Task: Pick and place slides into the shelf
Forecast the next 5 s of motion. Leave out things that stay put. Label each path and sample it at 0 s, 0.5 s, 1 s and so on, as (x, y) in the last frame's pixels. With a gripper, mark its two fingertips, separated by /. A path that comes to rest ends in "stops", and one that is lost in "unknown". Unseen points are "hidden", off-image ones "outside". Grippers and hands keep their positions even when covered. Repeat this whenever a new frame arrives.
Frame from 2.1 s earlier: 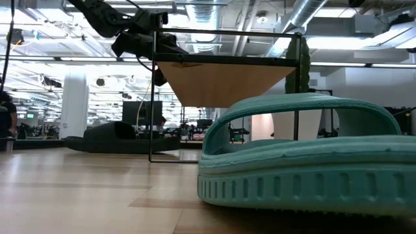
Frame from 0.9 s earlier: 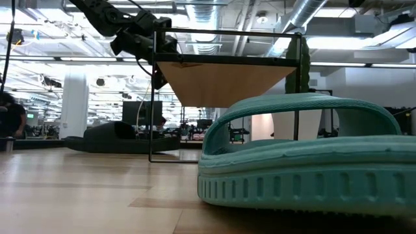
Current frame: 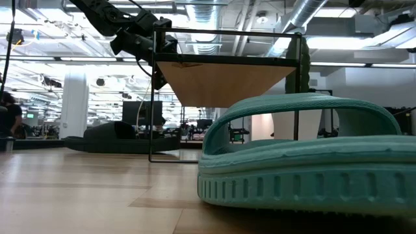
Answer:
robot's left gripper: (189, 69)/(189, 67) (189, 74)/(190, 65) (188, 74)/(189, 63) (186, 76)/(187, 65) (184, 79)/(184, 68) (169, 67)/(169, 57) (118, 84)/(122, 78) (91, 119)/(98, 114) (97, 126)/(105, 119) (94, 129)/(102, 123) (98, 128)/(106, 121)

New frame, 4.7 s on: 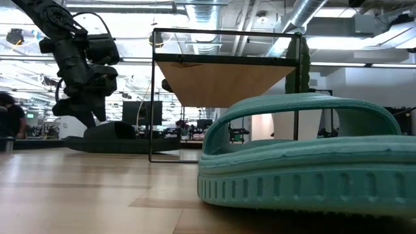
black slide sandal: (122, 139) (123, 139) (124, 140) (124, 141) (127, 140) (130, 140) (132, 140) (132, 140) (117, 128) (107, 112) (113, 98)
robot's left gripper: (96, 128)/(104, 122) (99, 128)/(107, 121) (99, 137)/(107, 131) (102, 147)/(111, 141) (105, 137)/(113, 128) (107, 136)/(114, 128) (111, 133)/(111, 133) (108, 130)/(108, 130) (95, 108)/(95, 108) (93, 89)/(93, 89) (88, 76)/(88, 76)

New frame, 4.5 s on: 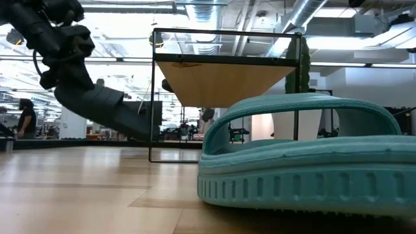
black slide sandal: (107, 112) (113, 98) (118, 84) (124, 70) (149, 68) (175, 65) (200, 62) (209, 65) (215, 64) (218, 67) hidden
robot's left gripper: (93, 89)/(93, 89) (88, 76)/(88, 76) (90, 70)/(90, 70) (103, 55)/(103, 55) (123, 49)/(123, 49) (148, 44)/(148, 44) (173, 50)/(173, 50) (183, 58)/(183, 58) (187, 49)/(187, 49) (190, 55)/(190, 55) (193, 67)/(193, 67)

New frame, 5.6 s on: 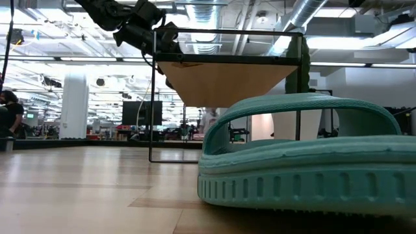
robot's left gripper: (193, 67)/(194, 66) (195, 63)/(196, 62) (196, 62)/(196, 61) (195, 65)/(196, 60) (195, 65)/(197, 58) (192, 52)/(193, 43) (157, 69)/(157, 64) (164, 60)/(164, 60) (180, 71)/(180, 71) (187, 81)/(187, 81) (190, 81)/(190, 81)

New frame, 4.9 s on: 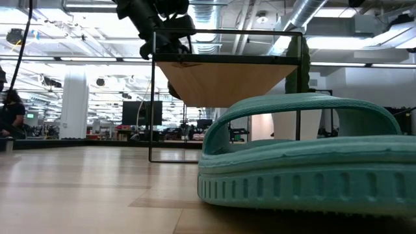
robot's left gripper: (189, 82)/(189, 82) (191, 81)/(191, 81) (191, 81)/(191, 81) (195, 75)/(195, 75) (190, 76)/(190, 76) (179, 21)/(179, 21) (138, 9)/(138, 9) (116, 29)/(116, 29) (116, 49)/(116, 49) (118, 58)/(118, 58) (118, 58)/(118, 58)
robot's right gripper: outside outside outside outside outside outside outside outside outside outside (296, 29)/(296, 29)

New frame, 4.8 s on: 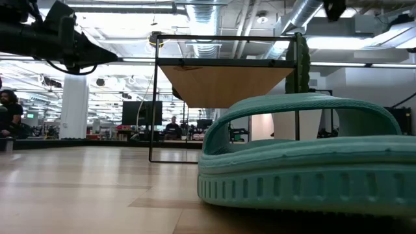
teal slide sandal: (312, 156) (312, 156) (312, 156) (312, 156) (312, 156) (312, 155) (312, 156) (313, 159) (312, 156) (314, 168) (324, 174)
robot's left gripper: (118, 58)/(118, 58) (118, 58)/(118, 58) (118, 58)/(118, 58) (118, 63)/(118, 63) (112, 60)/(112, 60) (116, 52)/(116, 52) (110, 52)/(110, 52) (106, 49)/(106, 49) stops
robot's right gripper: outside (304, 39)/(304, 39) (330, 34)/(330, 34) (373, 78)/(373, 78) (373, 68)/(372, 68) (354, 75)/(333, 88) (352, 80)/(319, 99) (358, 48)/(316, 83) (332, 60)/(301, 89) (333, 111)/(301, 131) (326, 111)/(319, 116)

